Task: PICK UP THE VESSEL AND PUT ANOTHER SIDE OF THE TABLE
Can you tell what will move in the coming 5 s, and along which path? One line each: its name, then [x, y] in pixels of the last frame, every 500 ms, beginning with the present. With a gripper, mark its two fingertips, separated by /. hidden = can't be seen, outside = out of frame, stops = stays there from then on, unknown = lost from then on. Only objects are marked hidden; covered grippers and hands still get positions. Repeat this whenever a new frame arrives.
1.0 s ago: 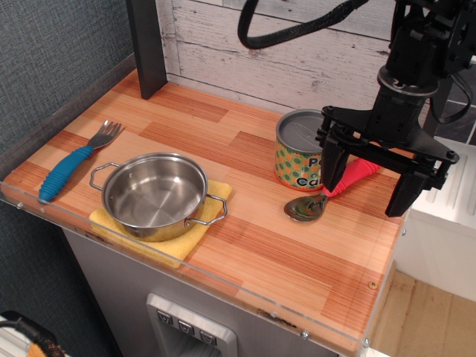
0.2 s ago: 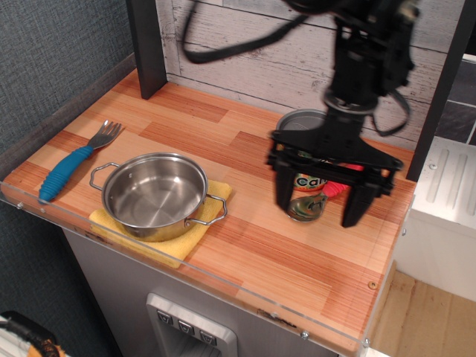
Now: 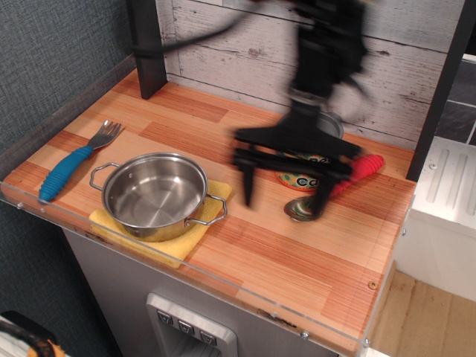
silver two-handled pot: [156, 196] [156, 196] [156, 196] [156, 196] [156, 196] [156, 196] [147, 196] [150, 174] [158, 144] [177, 124] [184, 121]
black robot gripper: [248, 207]/[315, 217] [180, 193]/[243, 186] [156, 181]/[211, 163] [166, 181]/[215, 160] [172, 187]/[216, 164] [179, 187]/[206, 172] [187, 184]/[196, 178] [187, 159]/[196, 152] [194, 129]/[202, 123] [208, 111]/[217, 106] [213, 109]/[222, 105]

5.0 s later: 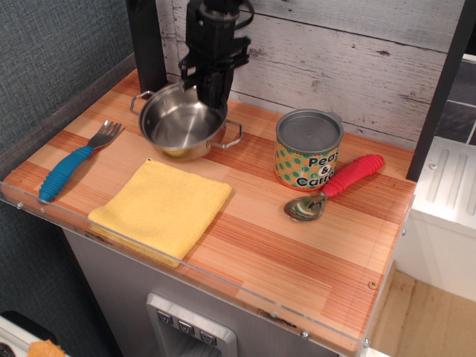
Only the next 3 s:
silver two-handled pot: [184, 121] [183, 129] [182, 135] stops
black robot gripper: [213, 109]/[222, 105] [210, 118]/[221, 110] [198, 126]/[222, 109] [187, 117]/[224, 99] [167, 119]/[216, 109] [110, 128]/[166, 131] [50, 135]/[106, 143]

